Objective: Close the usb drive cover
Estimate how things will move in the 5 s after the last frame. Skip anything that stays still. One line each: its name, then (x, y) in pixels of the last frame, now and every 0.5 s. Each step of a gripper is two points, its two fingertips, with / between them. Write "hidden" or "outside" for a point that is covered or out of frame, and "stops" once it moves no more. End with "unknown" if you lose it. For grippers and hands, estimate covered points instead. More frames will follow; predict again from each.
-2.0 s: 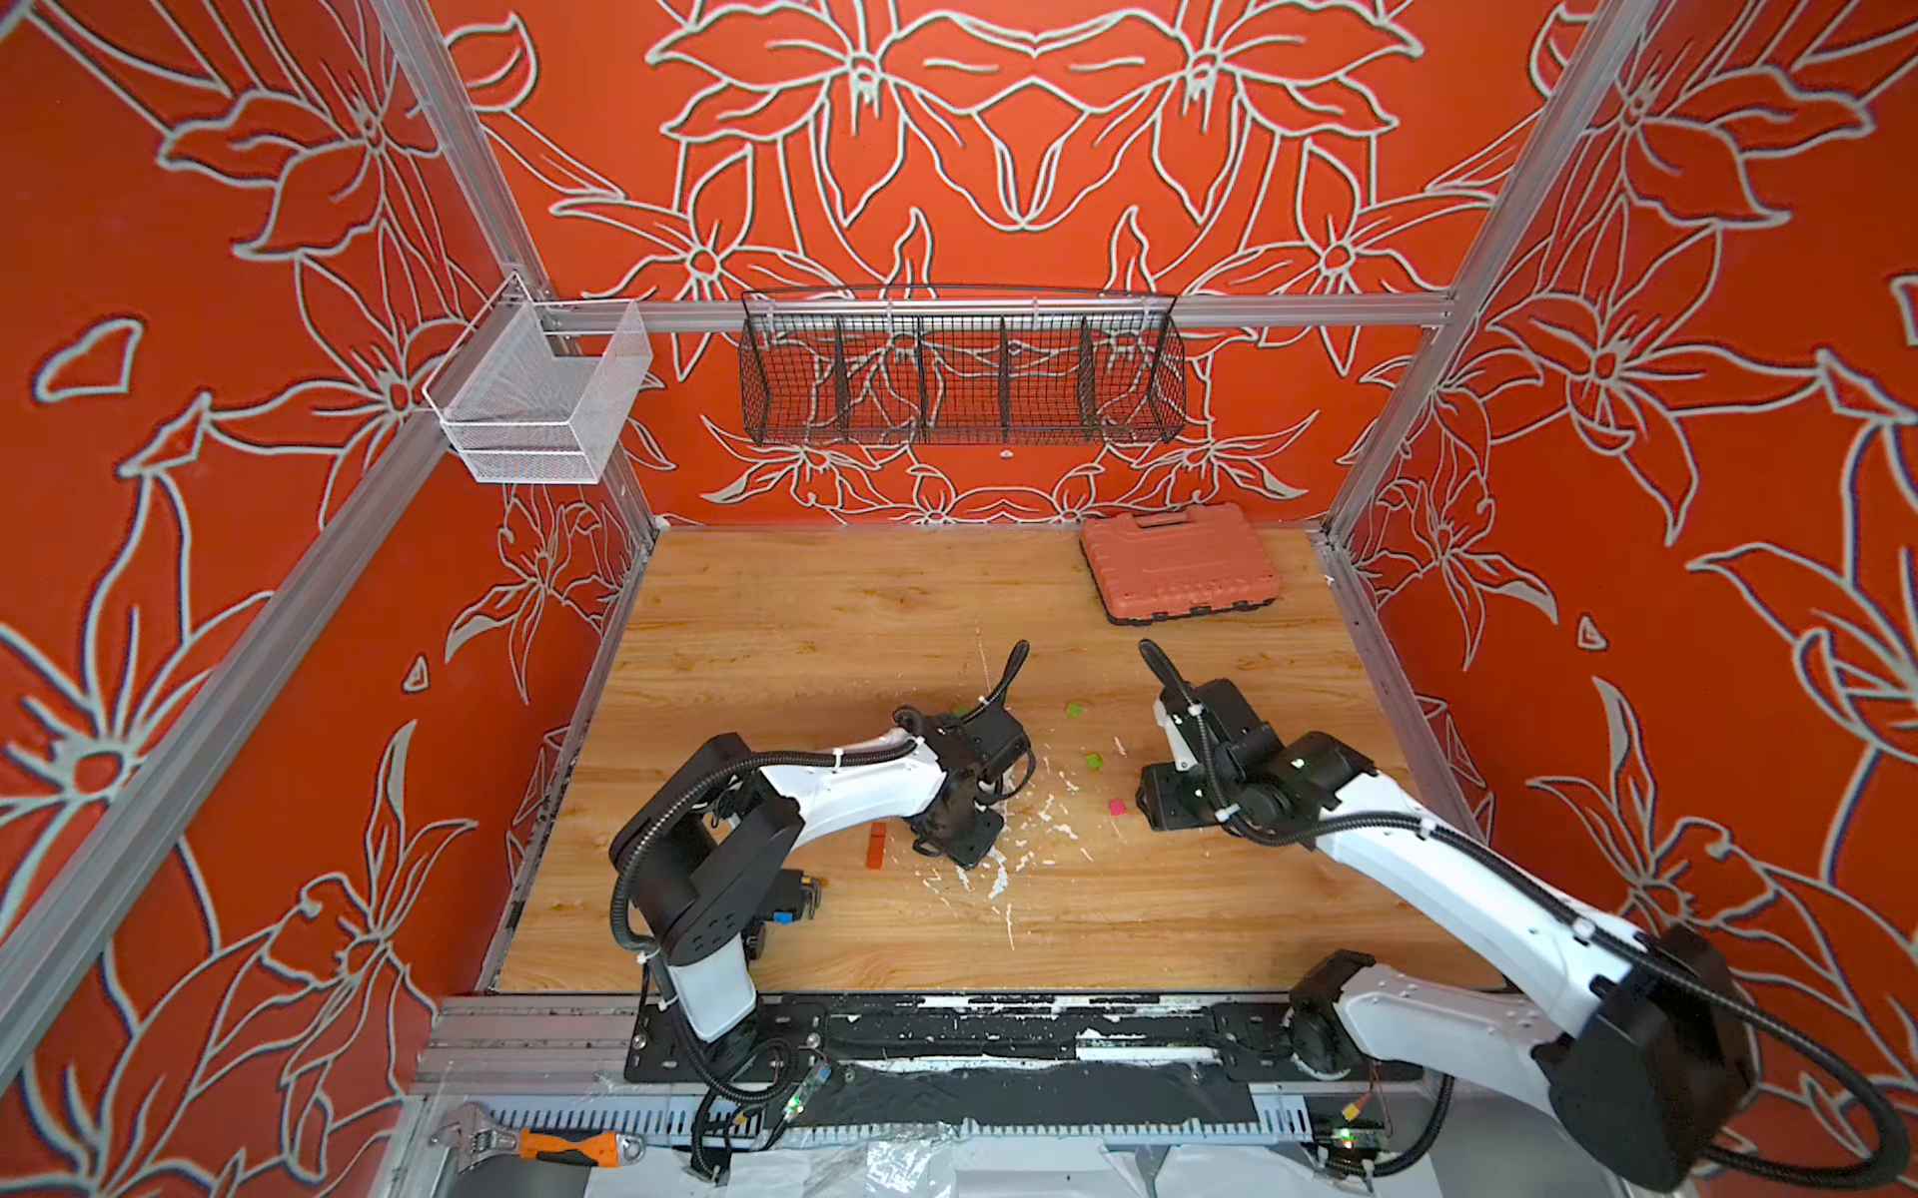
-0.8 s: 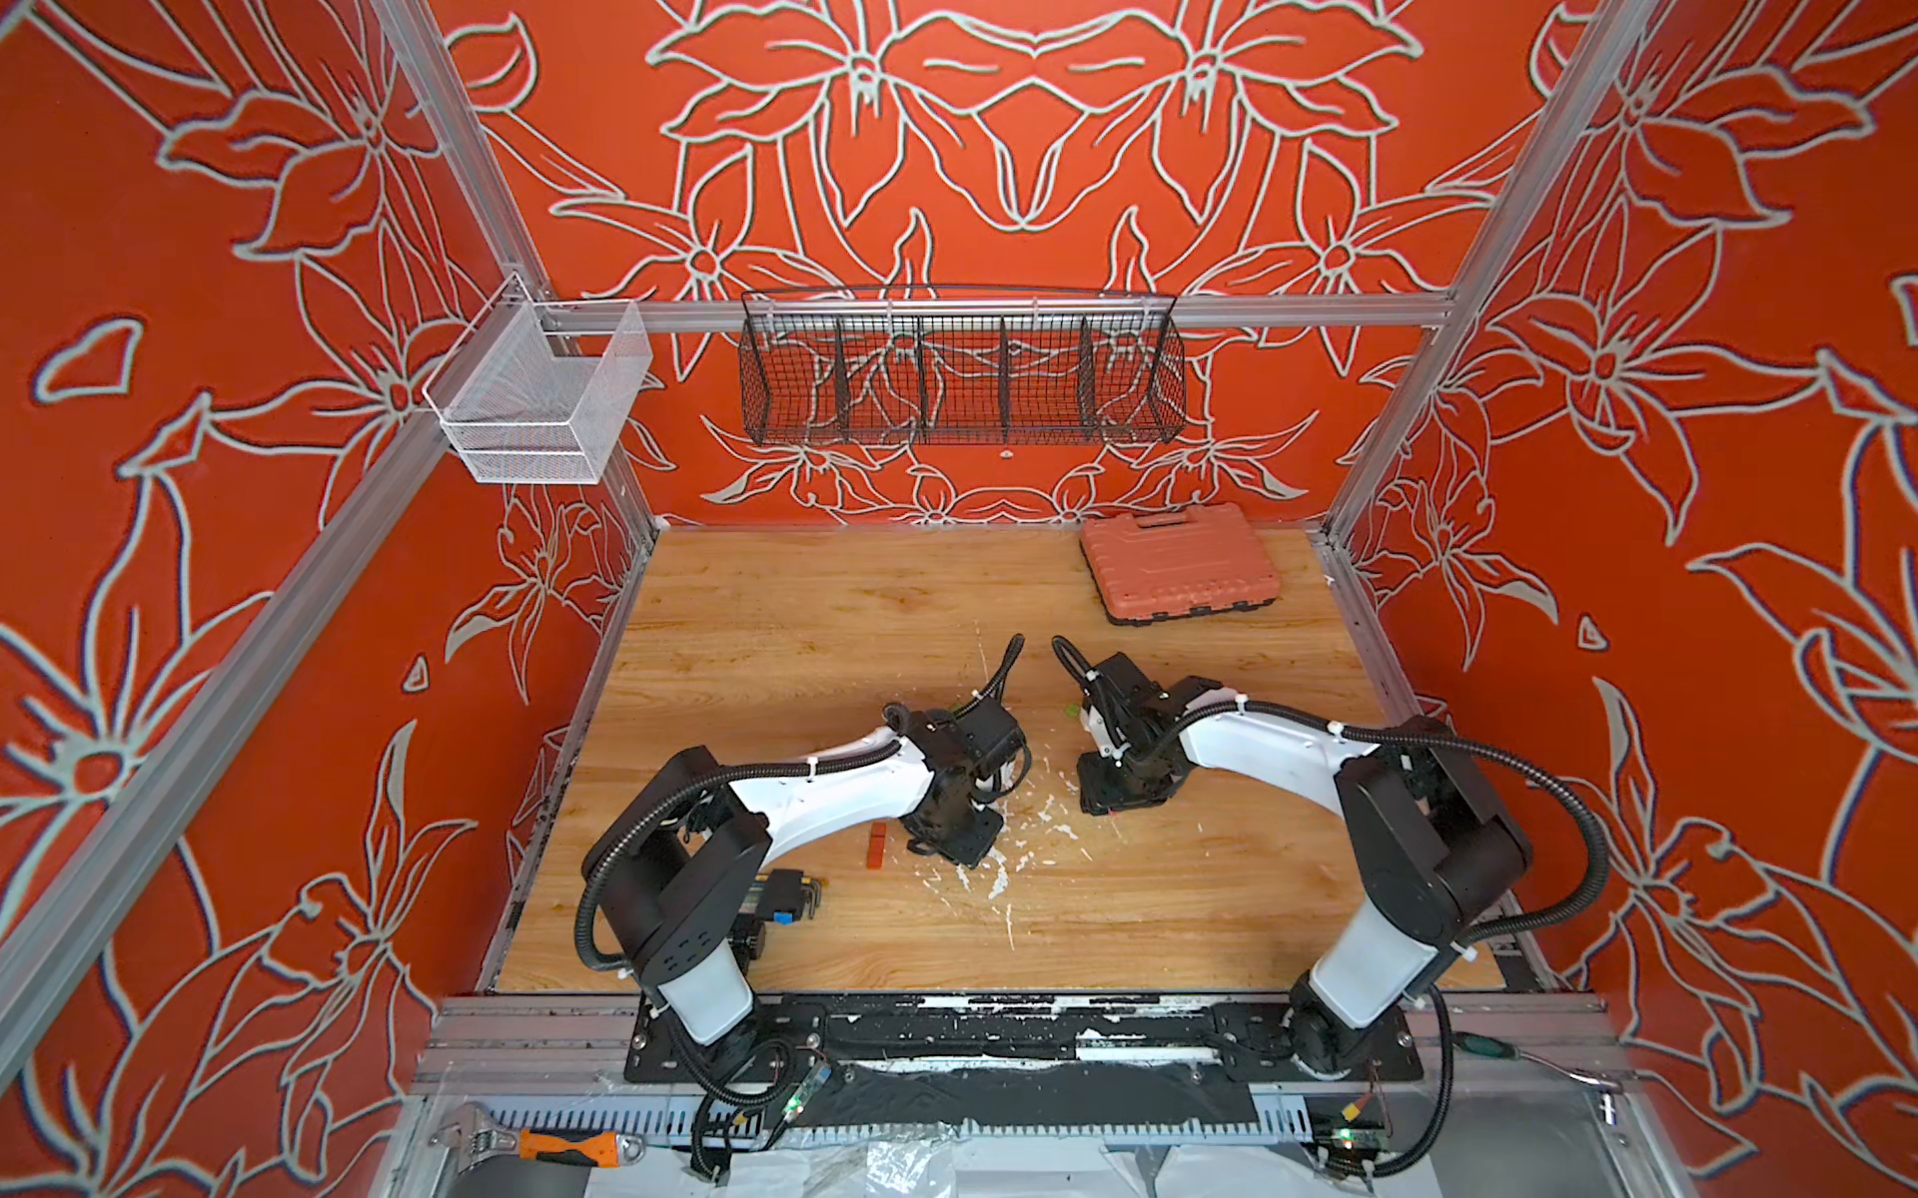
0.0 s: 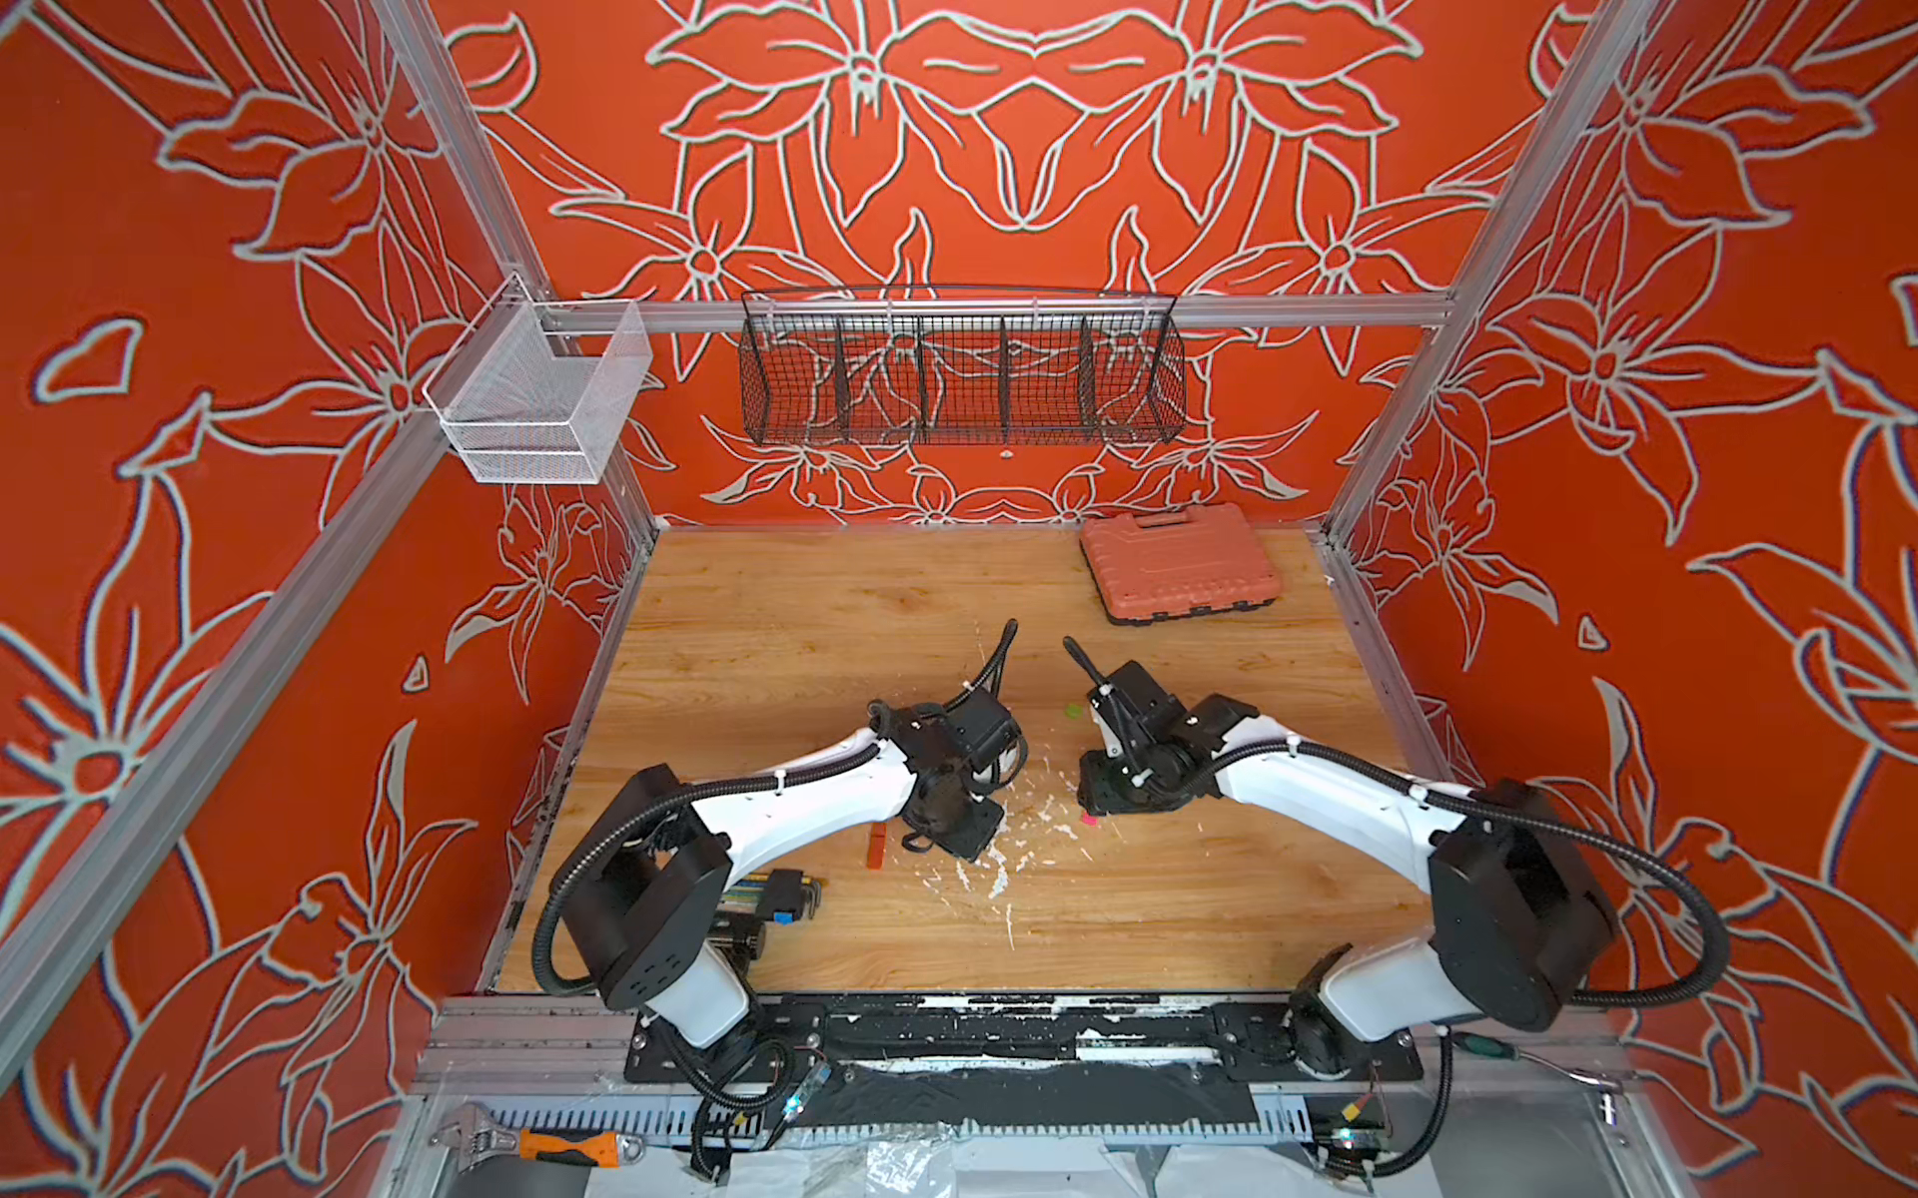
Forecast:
pink USB cap: (1088, 815) hidden hidden (1049, 803) hidden hidden hidden hidden hidden hidden hidden
left gripper: (950, 848)/(974, 860) (952, 845)/(974, 857) (953, 845)/(974, 857) (951, 845)/(972, 857) (950, 845)/(969, 855) (950, 845)/(968, 854) (950, 845)/(968, 854) (950, 845)/(968, 854) (950, 846)/(968, 855) (956, 843)/(972, 852) (988, 818)/(994, 827)
right gripper: (1079, 788)/(1094, 812) (1061, 797)/(1074, 823) (1033, 788)/(1045, 815) (1010, 774)/(1022, 797) (1008, 794)/(1018, 815) (1019, 807)/(1029, 828) (1032, 808)/(1043, 829) (1035, 802)/(1047, 823) (1032, 797)/(1044, 815) (1035, 785)/(1046, 799) (1054, 741)/(1061, 753)

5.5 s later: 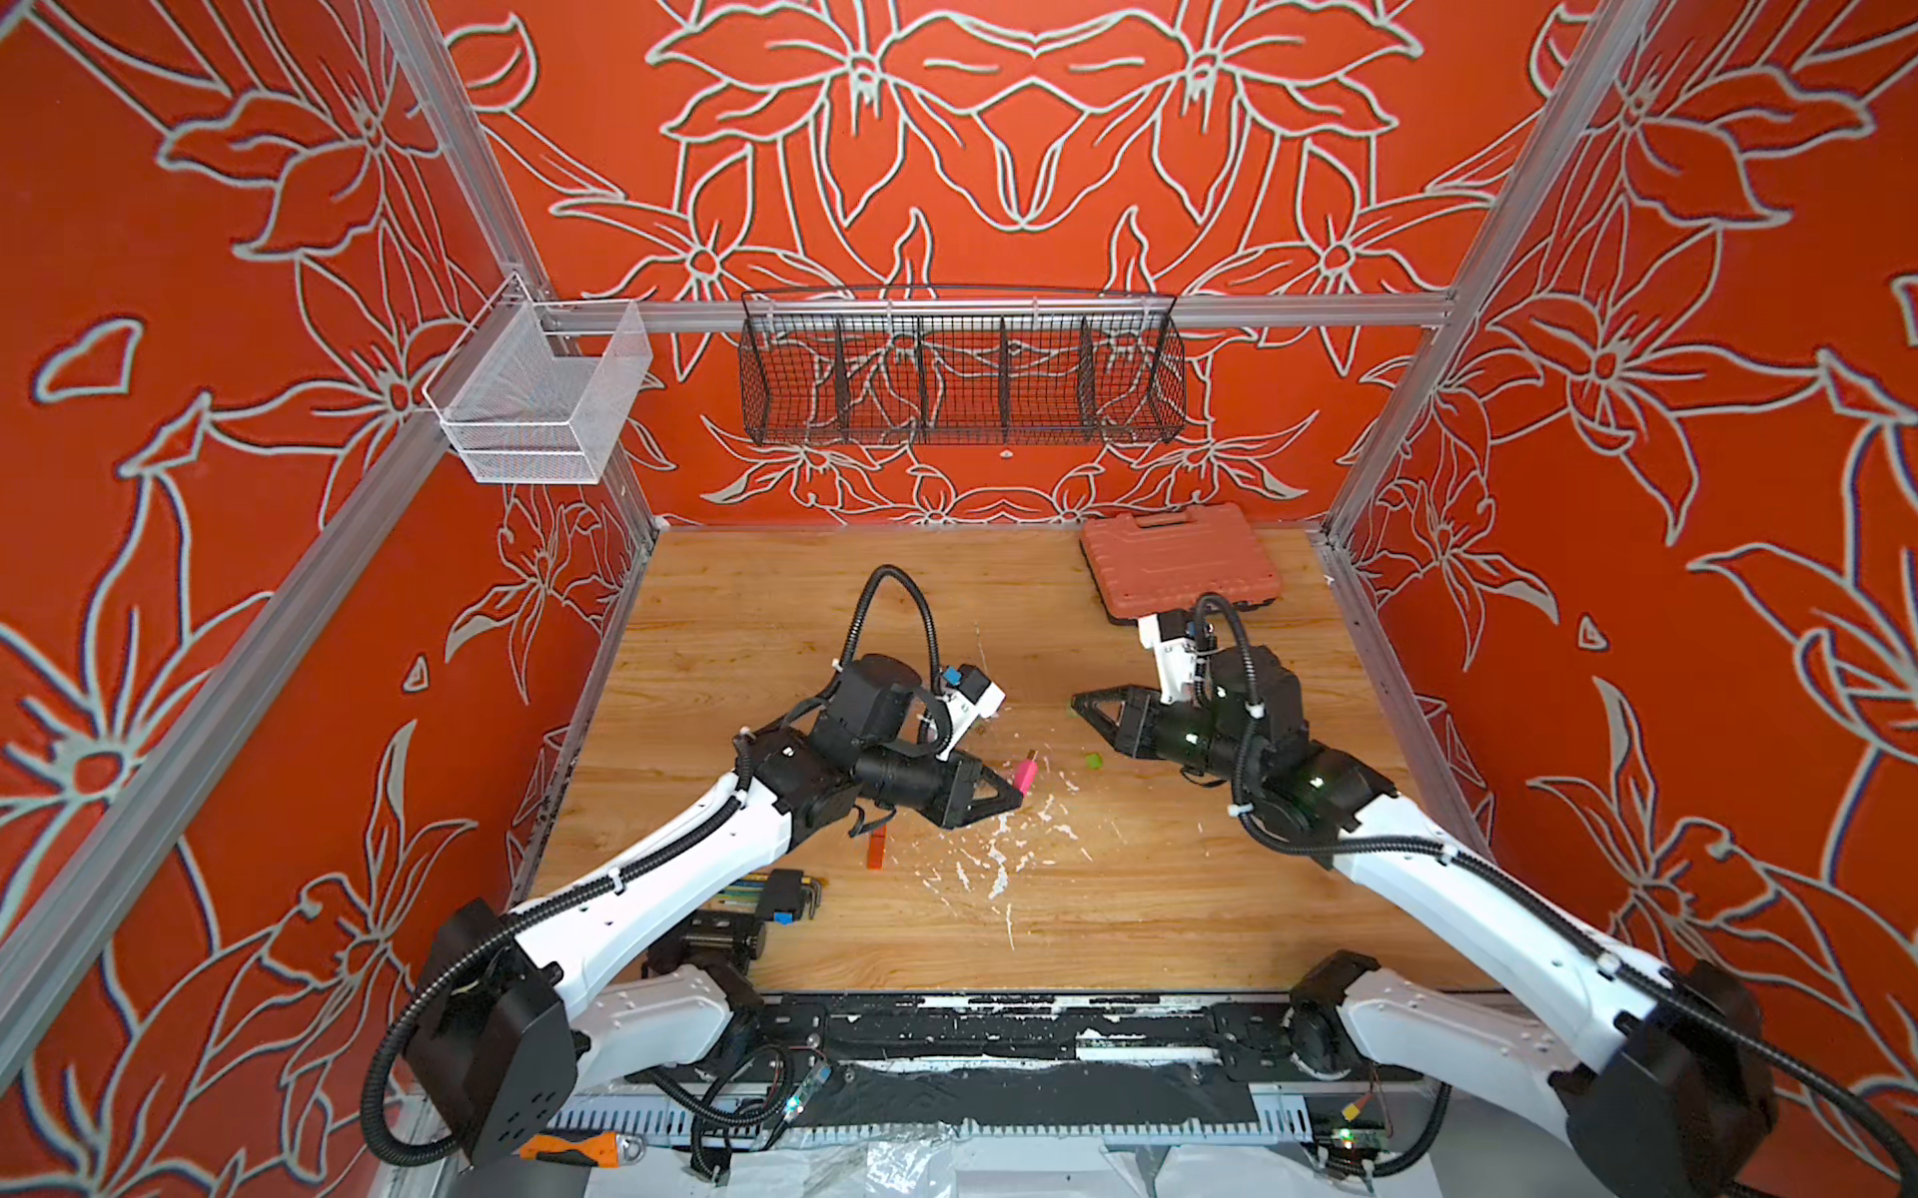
pink USB drive: (1025, 776) (1058, 743) (1060, 739) (1061, 737) (1064, 725) (1066, 725) (1067, 725) (1068, 724) (1073, 721) (1081, 703) (1084, 692)
pink USB cap: hidden (1070, 704) (1081, 698) (1091, 686) (1085, 686) (1083, 686) (1081, 686) (1079, 689) (1080, 691) (1090, 675) (1097, 665)
left gripper: (1019, 794)/(1016, 803) (1052, 767)/(1049, 776) (1054, 763)/(1051, 772) (1055, 761)/(1052, 770) (1058, 749)/(1055, 761) (1060, 749)/(1057, 759) (1061, 749)/(1059, 758) (1065, 748)/(1062, 757) (1070, 744)/(1067, 753) (1076, 725)/(1073, 734) (1078, 713)/(1075, 722)

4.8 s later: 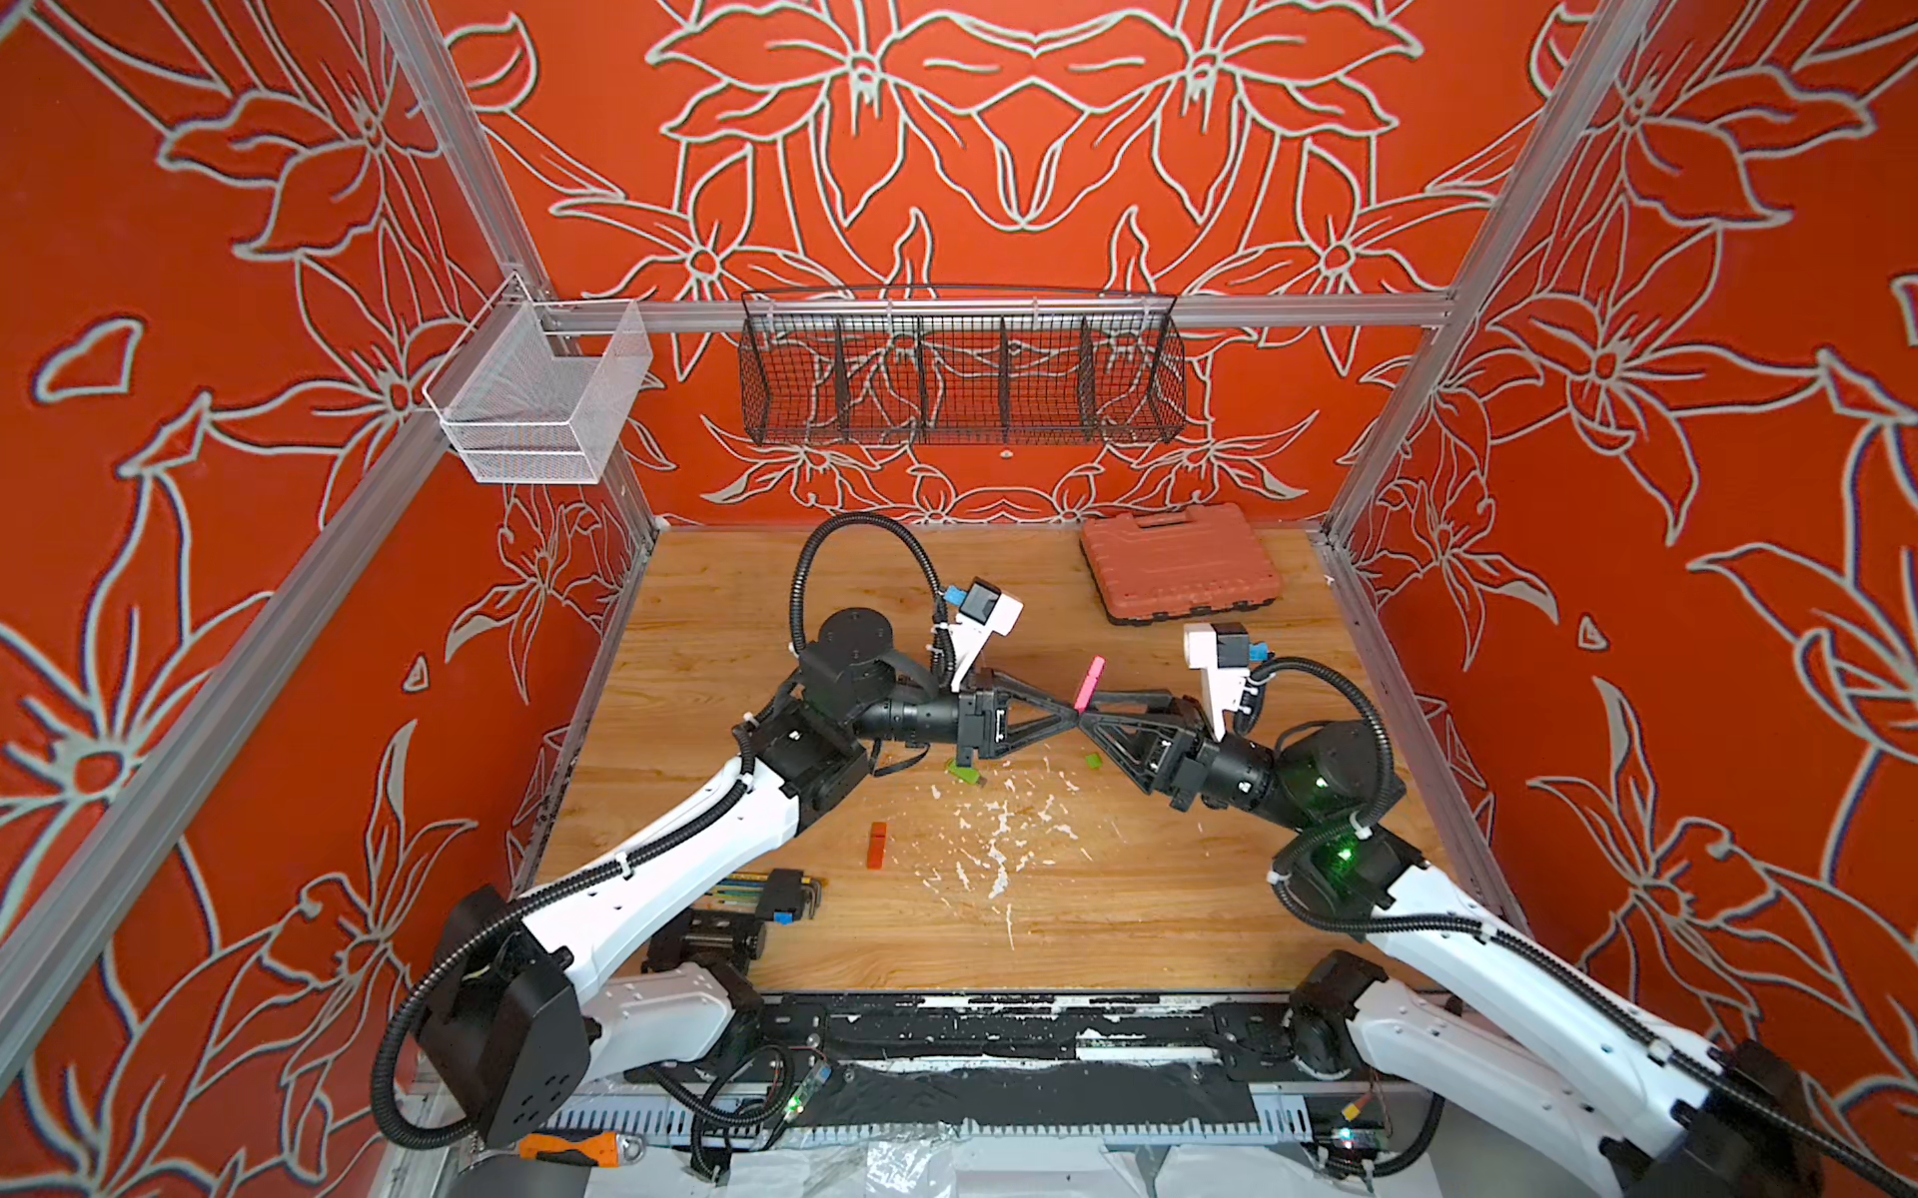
right gripper: (1091, 698)/(1082, 722) (1095, 679)/(1077, 709) (1092, 660)/(1072, 691) (1081, 657)/(1070, 682) (1078, 656)/(1070, 678) (1076, 656)/(1070, 675) (1078, 662)/(1070, 680) (1090, 657)/(1081, 681) (1094, 652)/(1086, 677) (1079, 656)/(1073, 671) (1088, 644)/(1083, 659)

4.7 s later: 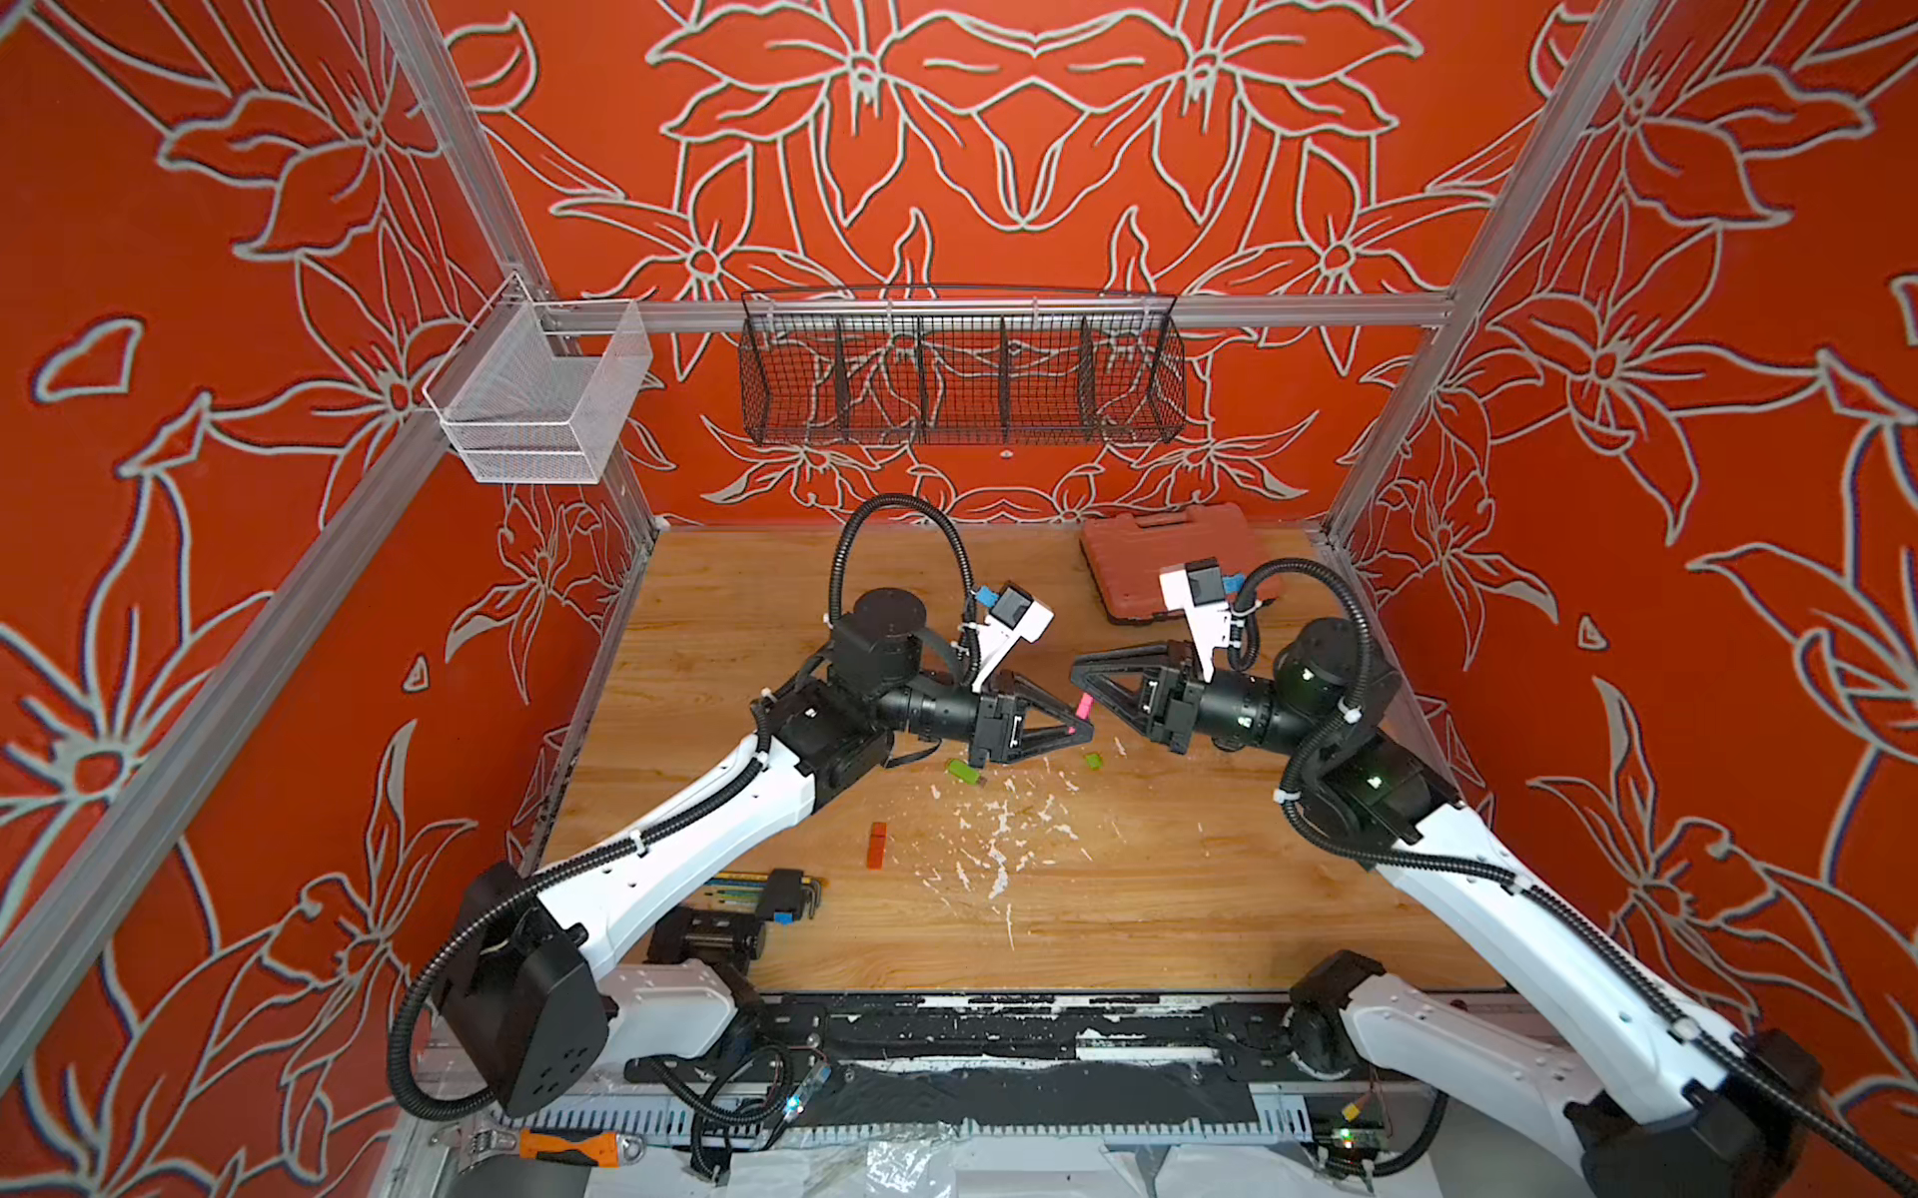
pink USB drive: (1085, 710) (1097, 683) (1109, 656) hidden hidden (914, 839) stops
left gripper: (1088, 722)/(1091, 737) (1098, 696)/(1101, 710) (1109, 671)/(1112, 683) (1007, 764)/(1017, 770) (905, 857)/(923, 857) (911, 833)/(941, 833) (1001, 773)/(1025, 785) (992, 770)/(1016, 782) (977, 785)/(1001, 797) (963, 794)/(987, 805) (950, 804)/(974, 813)
right gripper: (1079, 659)/(1073, 674) (1094, 635)/(1089, 648) (1109, 611)/(1106, 623) (1122, 656)/(1119, 666) (1136, 701)/(1133, 710) (1151, 704)/(1145, 716) (1172, 725)/(1163, 734) (1175, 743)/(1169, 755) (1169, 743)/(1163, 755) (1161, 754)/(1163, 775) (1152, 765)/(1163, 796)

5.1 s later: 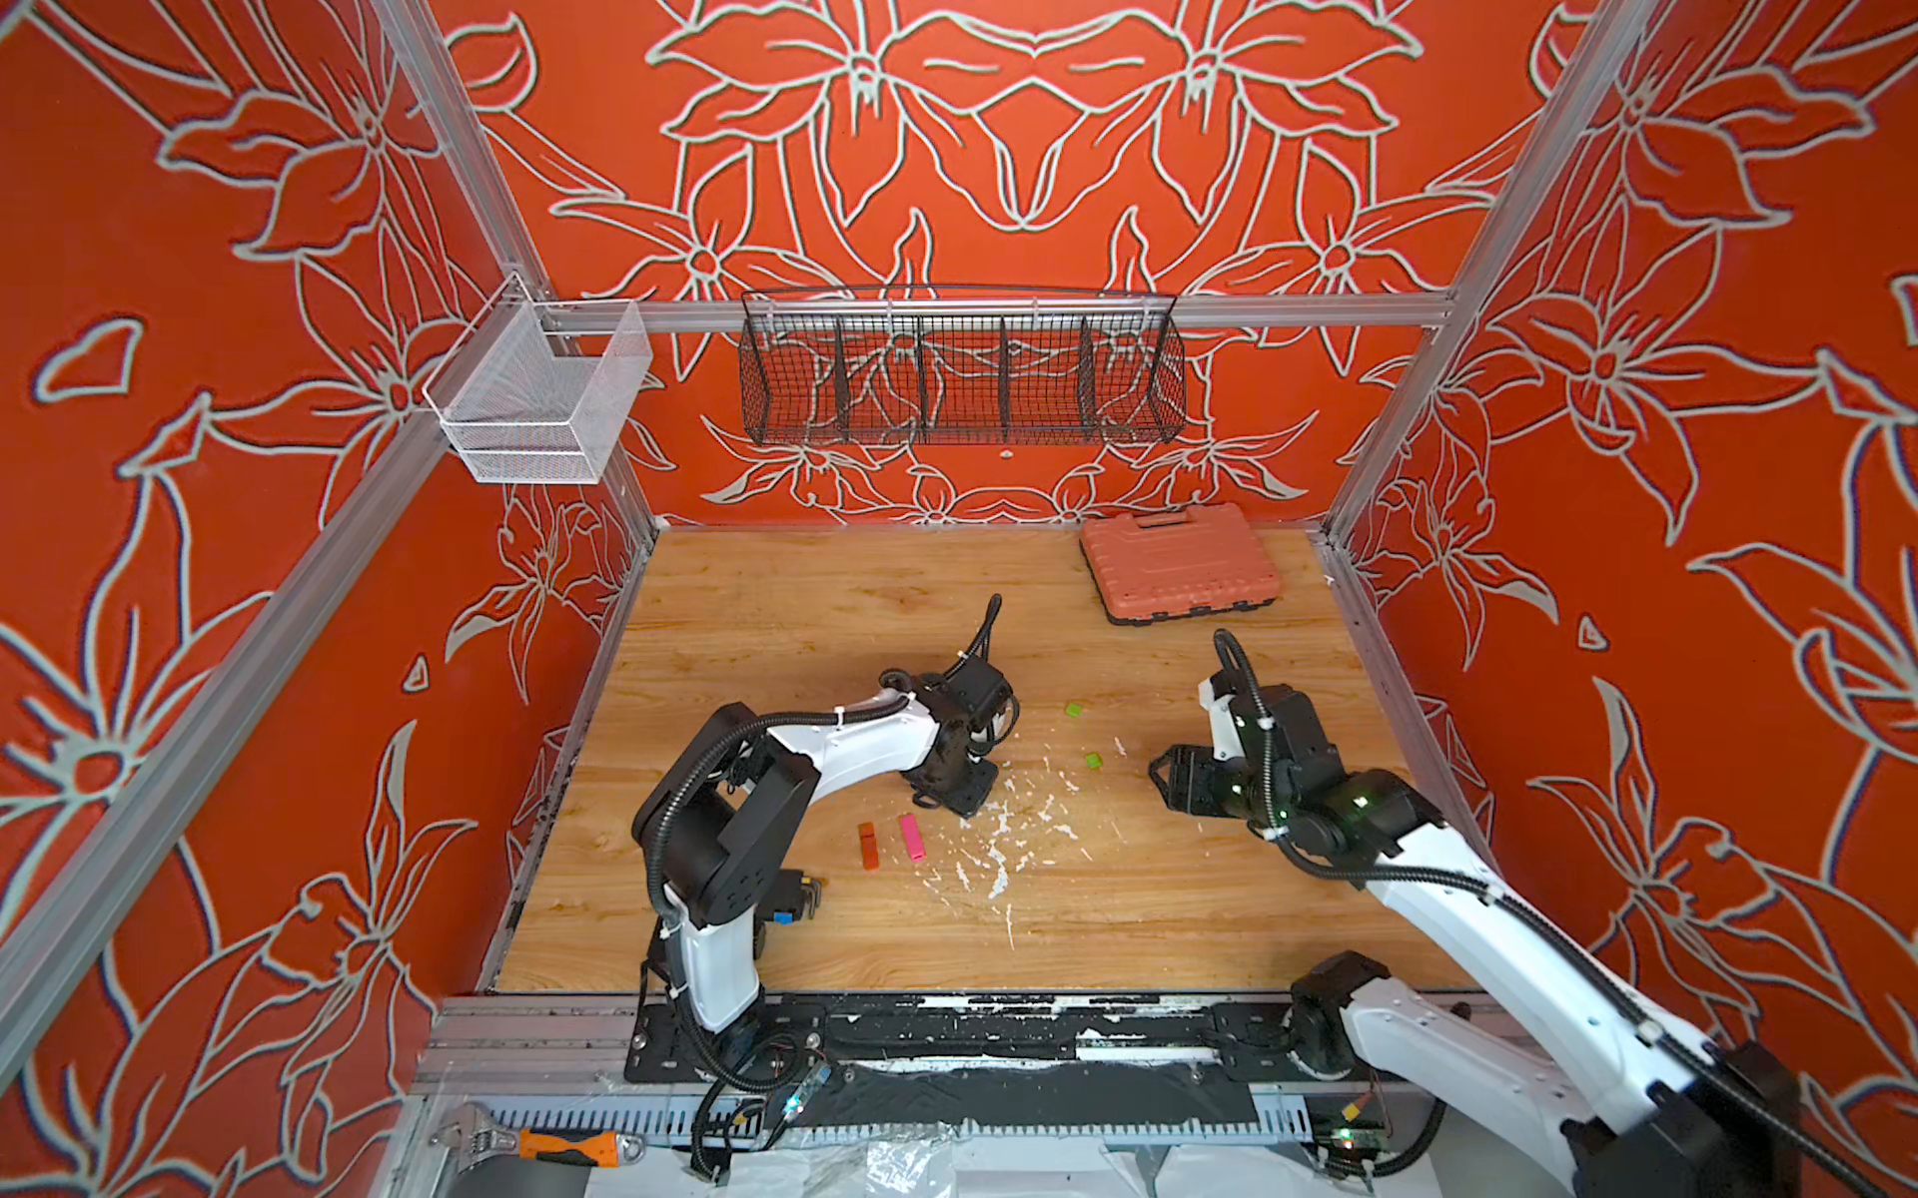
right gripper: (1151, 767)/(1163, 800) (1100, 740)/(1109, 767) (1078, 744)/(1085, 771) (1050, 739)/(1058, 764) (1044, 737)/(1053, 761) (1049, 749)/(1059, 770) (1049, 764)/(1061, 782) (1045, 758)/(1057, 774) (1040, 750)/(1052, 766) stops

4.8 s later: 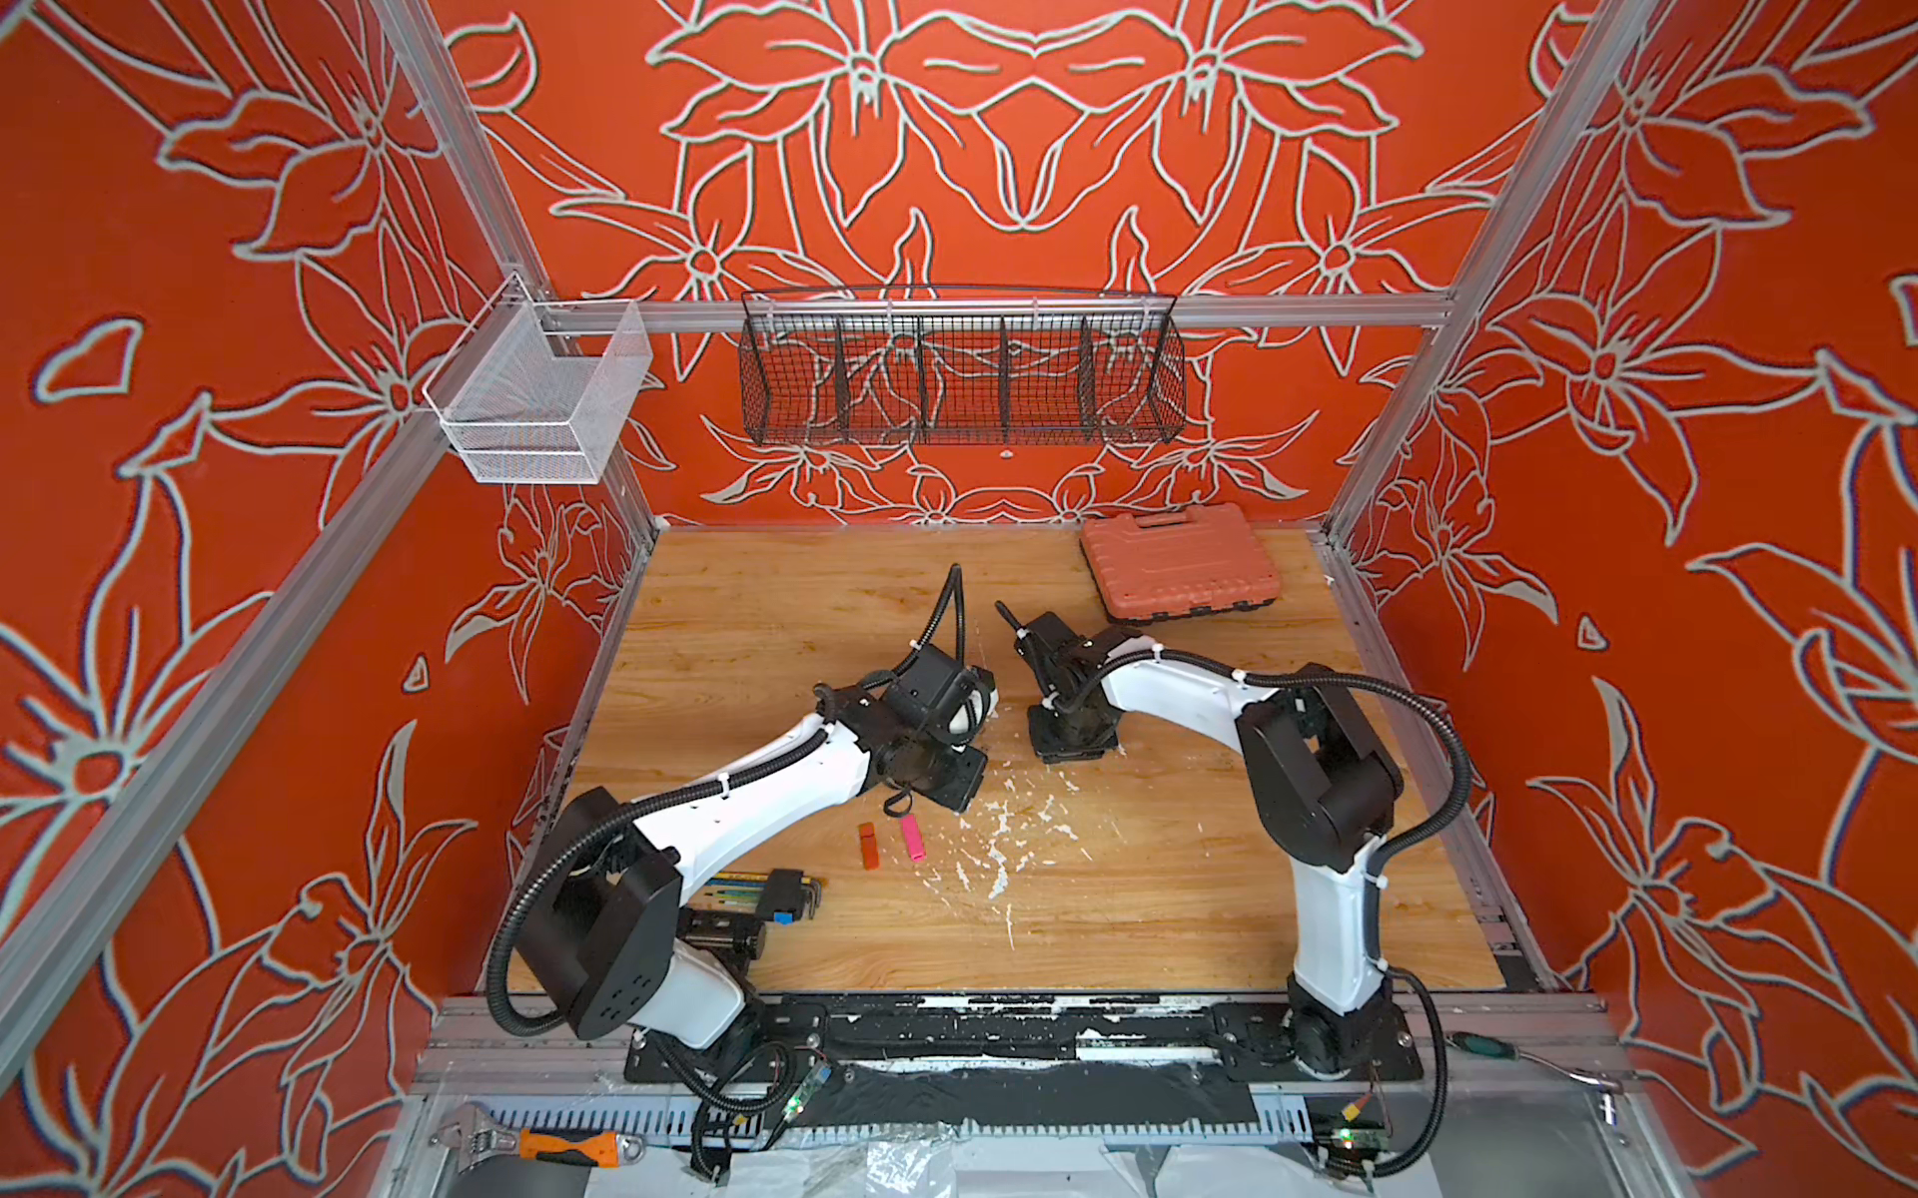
green USB drive: hidden hidden (1025, 770) (1059, 748) (1085, 729) (1091, 722) (1091, 722) (1091, 722) (1097, 728) (1104, 704) (1103, 696)
left gripper: (947, 800)/(965, 809) (947, 800)/(965, 809) (990, 791)/(994, 800) (1051, 767)/(1049, 776) (1077, 750)/(1076, 760) (1085, 743)/(1082, 755) (1085, 743)/(1082, 755) (1088, 743)/(1085, 752) (1088, 746)/(1088, 755) (1093, 726)/(1092, 735) (1092, 719)/(1092, 728)
right gripper: (1034, 743)/(1046, 761) (1034, 743)/(1046, 758) (1053, 710)/(1059, 722) (1085, 674)/(1084, 685) (1101, 667)/(1098, 679) (1109, 671)/(1106, 683) (1109, 676)/(1106, 688) (1106, 677)/(1103, 689) (1115, 683)/(1109, 695) (1113, 694)/(1103, 715) (1115, 682)/(1094, 710)

